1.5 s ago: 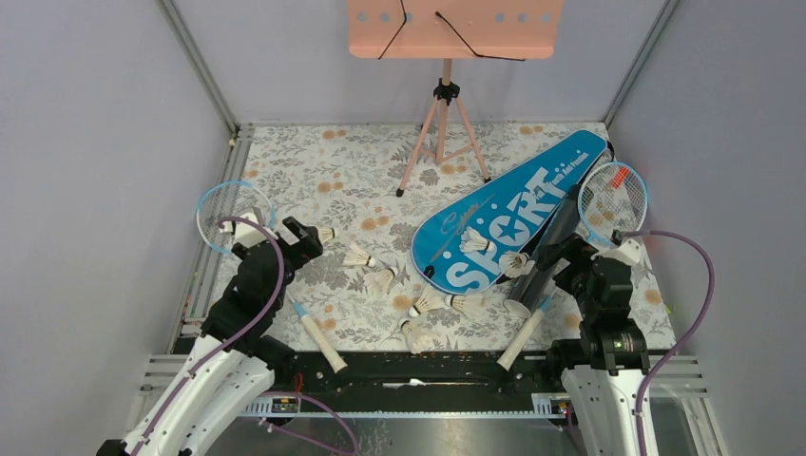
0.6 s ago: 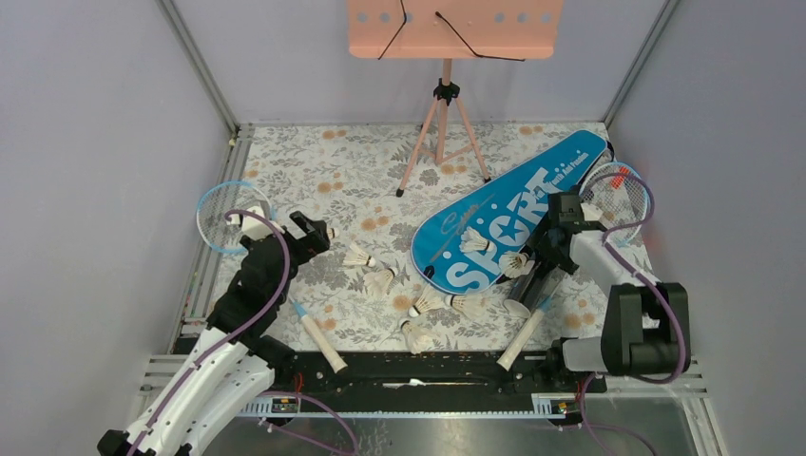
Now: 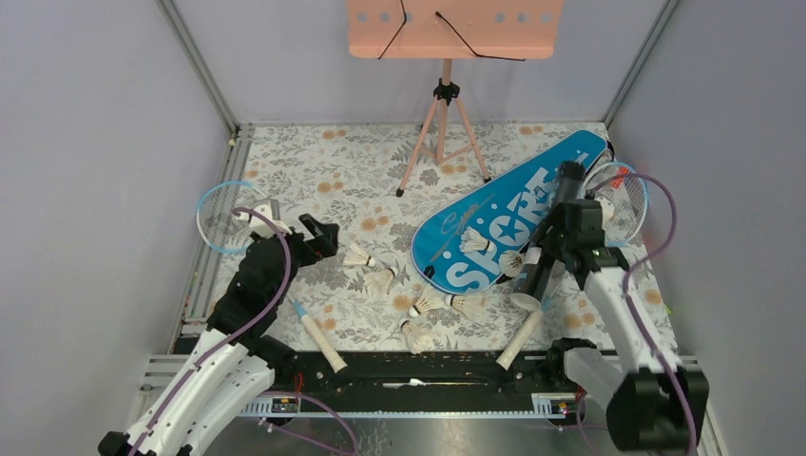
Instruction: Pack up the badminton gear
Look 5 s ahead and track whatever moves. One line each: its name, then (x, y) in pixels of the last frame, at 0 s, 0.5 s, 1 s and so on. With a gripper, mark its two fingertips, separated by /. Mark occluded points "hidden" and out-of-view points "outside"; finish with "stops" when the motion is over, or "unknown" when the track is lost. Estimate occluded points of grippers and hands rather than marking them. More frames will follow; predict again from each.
black shuttlecock tube: (548, 236) (504, 231) (460, 226) (423, 222) (407, 217) (383, 248) (391, 268) (391, 272) (388, 276) (390, 271) (363, 249)
white shuttlecock 1: (380, 281) (380, 281) (380, 281) (380, 281) (375, 284) (349, 299) hidden hidden hidden (349, 299) (349, 299)
robot's left gripper: (304, 234)/(336, 225) (380, 224)/(397, 235) (414, 213)/(432, 223) (419, 205)/(441, 209) (402, 201)/(425, 215) (382, 240)/(394, 267) (388, 258)/(393, 287) (390, 259)/(394, 288) (388, 262)/(392, 291) (390, 258)/(394, 287) (385, 249)/(392, 277)
robot's right gripper: (534, 233)/(556, 248) (488, 224)/(505, 219) (439, 246)/(452, 230) (419, 246)/(436, 229) (427, 260)/(450, 237) (462, 290)/(479, 260) (449, 282)/(461, 256) (434, 288)/(442, 272) (428, 286)/(431, 278) (438, 279)/(438, 279) (479, 284)/(479, 284)

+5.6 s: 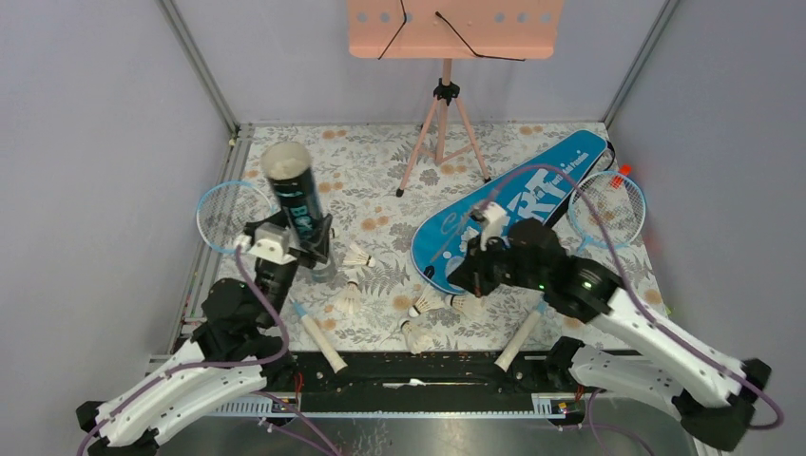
black shuttlecock tube: (302, 209) (266, 224) (276, 227) (278, 226) (320, 233) (370, 247) (378, 264) (377, 272) stops
white shuttlecock 1: (349, 299) (349, 299) (349, 299) (349, 298) (391, 283) (442, 272) (452, 285) (443, 287) (429, 283) (421, 279) (411, 273)
robot's left gripper: (300, 203)/(331, 214) (264, 219)/(293, 216) (270, 222)/(301, 219) (270, 222)/(300, 220) (309, 216)/(338, 228) (365, 242)/(379, 268) (376, 256)/(385, 284) stops
robot's right gripper: (447, 278)/(447, 278) (381, 295)/(381, 295) (367, 303)/(380, 284) (350, 295)/(355, 286) (381, 280)/(381, 280) (474, 271)/(474, 271) (476, 281)/(476, 281) (450, 283)/(450, 283) (440, 276)/(443, 273) (431, 281)/(456, 254) (413, 276)/(439, 253)

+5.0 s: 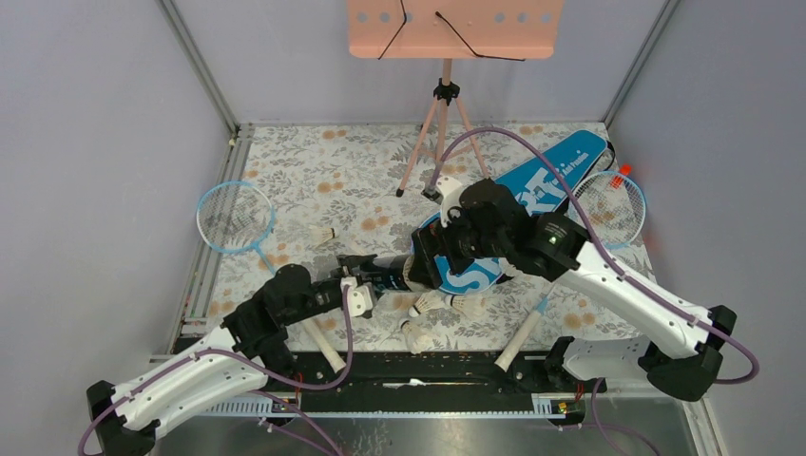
black shuttlecock tube: (371, 271) (371, 268) (363, 253) (346, 243) (341, 241) (349, 242) (382, 251) (391, 264) (393, 269) (392, 274) (389, 280)
white shuttlecock 1: (411, 272) (399, 265) (382, 234) hidden hidden hidden hidden hidden hidden hidden hidden
white shuttlecock 2: (427, 302) (427, 302) (427, 302) (427, 302) (427, 301) (436, 285) (486, 233) (479, 219) (450, 228) hidden hidden
robot's left gripper: (379, 259)/(387, 288) (375, 253)/(386, 281) (360, 242)/(378, 266) (337, 232)/(362, 247) (339, 234)/(364, 248) (341, 234)/(366, 248) (379, 244)/(395, 269) (393, 256)/(404, 283) (393, 260)/(403, 287) (394, 265)/(403, 293) (393, 271)/(401, 300)
robot's right gripper: (410, 275)/(437, 252) (397, 263)/(425, 239) (453, 261)/(481, 242) (422, 289)/(452, 279) (421, 293)/(434, 289) (428, 279)/(428, 279) (490, 230)/(490, 230) (474, 213)/(474, 213) (456, 222)/(456, 222) (427, 252)/(427, 252) (413, 265)/(413, 265)

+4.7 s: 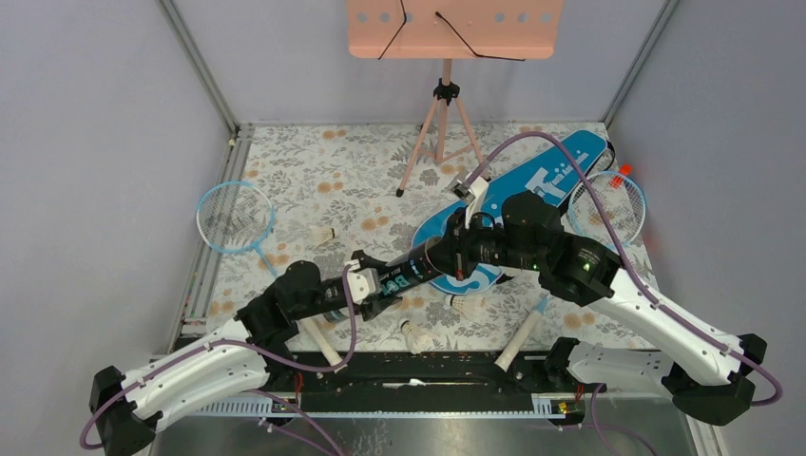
black shuttlecock tube: (389, 278) (389, 282) (387, 280) (384, 270) (377, 266) (375, 265) (376, 267) (380, 270) (385, 282) (390, 292) (389, 297)
white shuttlecock 3: (416, 335) (416, 335) (416, 335) (416, 335) (416, 335) (416, 335) (417, 332) (426, 309) (450, 297) (463, 292) (451, 292)
robot's left gripper: (394, 268)/(402, 296) (393, 271)/(401, 300) (392, 269)/(401, 298) (386, 260)/(398, 288) (375, 254)/(390, 280) (375, 254)/(390, 280) (375, 256)/(390, 282) (377, 258)/(391, 284) (389, 269)/(397, 297) (392, 279)/(397, 308) (395, 283)/(398, 313)
robot's right gripper: (419, 258)/(419, 258) (408, 266)/(408, 266) (429, 262)/(440, 251) (462, 287)/(482, 253) (431, 347)/(430, 309) (422, 343)/(423, 311) (421, 325)/(421, 324) (439, 303)/(439, 303) (503, 277)/(503, 277) (475, 286)/(475, 286) (451, 282)/(452, 280)

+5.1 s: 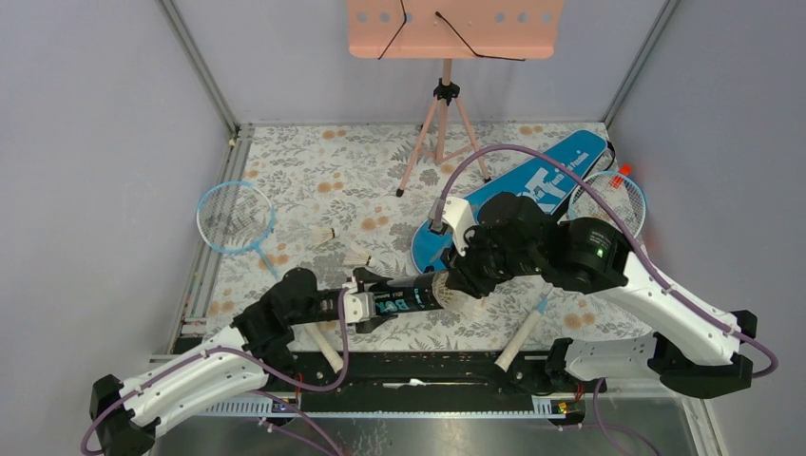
black shuttlecock tube: (388, 297) (387, 299) (383, 300) (380, 301) (386, 293) (382, 271) (384, 272) (386, 274) (389, 277) (394, 286) (393, 292)
white shuttlecock 3: (447, 291) (441, 291) (431, 295) (423, 295) (429, 281) hidden hidden hidden hidden hidden hidden
white shuttlecock 4: (466, 305) (466, 305) (466, 305) (466, 305) (466, 305) (466, 305) (474, 285) (482, 263) (491, 242) (476, 251) (453, 268)
robot's left gripper: (395, 284)/(398, 314) (395, 284)/(398, 315) (394, 286)/(397, 316) (393, 284)/(397, 314) (394, 278)/(399, 309) (384, 258)/(398, 284) (384, 256)/(399, 281) (384, 256)/(398, 282) (392, 265)/(403, 293) (398, 276)/(405, 304) (399, 283)/(404, 312)
robot's right gripper: (446, 284)/(451, 274) (452, 289)/(474, 250) (425, 289)/(447, 254) (410, 290)/(430, 253) (467, 265)/(492, 231) (461, 287)/(492, 287) (467, 293)/(477, 296) (466, 293)/(466, 293) (489, 244)/(489, 244) (477, 256)/(477, 256) (439, 275)/(439, 275)

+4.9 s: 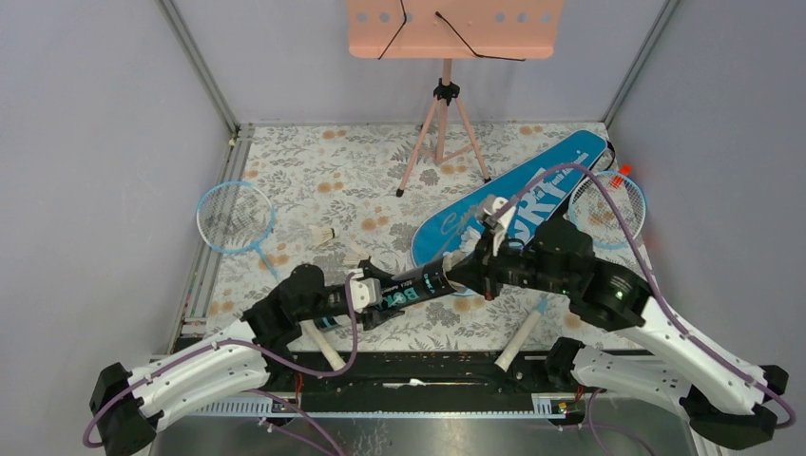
black shuttlecock tube: (393, 291) (393, 295) (391, 295) (388, 287) (381, 276) (380, 275) (381, 275) (390, 283) (390, 291) (389, 298) (388, 304)
white shuttlecock 5: hidden hidden hidden hidden hidden (514, 263) (511, 262) (476, 257) (458, 266) (463, 289) (455, 297)
robot's left gripper: (400, 281)/(405, 310) (398, 285)/(402, 315) (397, 283)/(402, 313) (392, 272)/(400, 301) (382, 262)/(395, 289) (381, 261)/(394, 288) (380, 261)/(394, 287) (392, 271)/(401, 299) (397, 280)/(403, 309) (398, 286)/(402, 316) (399, 295)/(400, 326)
robot's right gripper: (446, 272)/(446, 272) (420, 287)/(420, 287) (431, 285)/(439, 273) (488, 246)/(524, 235) (502, 259)/(537, 245) (512, 264)/(526, 257) (523, 255)/(523, 255) (490, 250)/(490, 250) (471, 261)/(471, 261) (477, 278)/(477, 278) (464, 285)/(464, 285)

